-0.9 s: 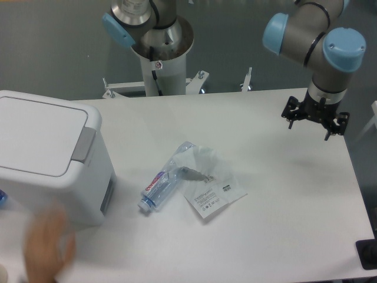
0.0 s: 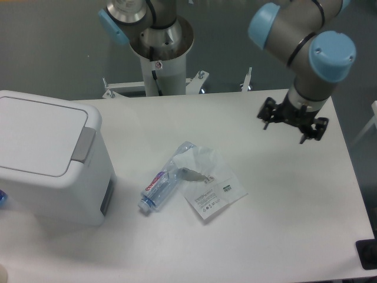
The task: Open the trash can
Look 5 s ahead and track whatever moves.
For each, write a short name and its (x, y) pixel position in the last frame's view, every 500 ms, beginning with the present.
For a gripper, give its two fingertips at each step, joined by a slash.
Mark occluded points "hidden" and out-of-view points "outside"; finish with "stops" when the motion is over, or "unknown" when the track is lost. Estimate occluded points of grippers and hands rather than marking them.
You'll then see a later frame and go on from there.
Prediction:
white trash can lid: (39, 136) (39, 136) (39, 136) (39, 136) (39, 136) (39, 136) (26, 124) (13, 112) (2, 103) stops
gripper: (300, 139)/(266, 126) (262, 144)/(227, 130) (218, 158)/(182, 142) (173, 157)/(133, 140) (138, 170)/(95, 154) (128, 167)/(87, 151) (128, 164)/(88, 148) (130, 164)/(89, 148) (166, 163)/(123, 149) (246, 161)/(203, 156) (291, 153)/(254, 145)

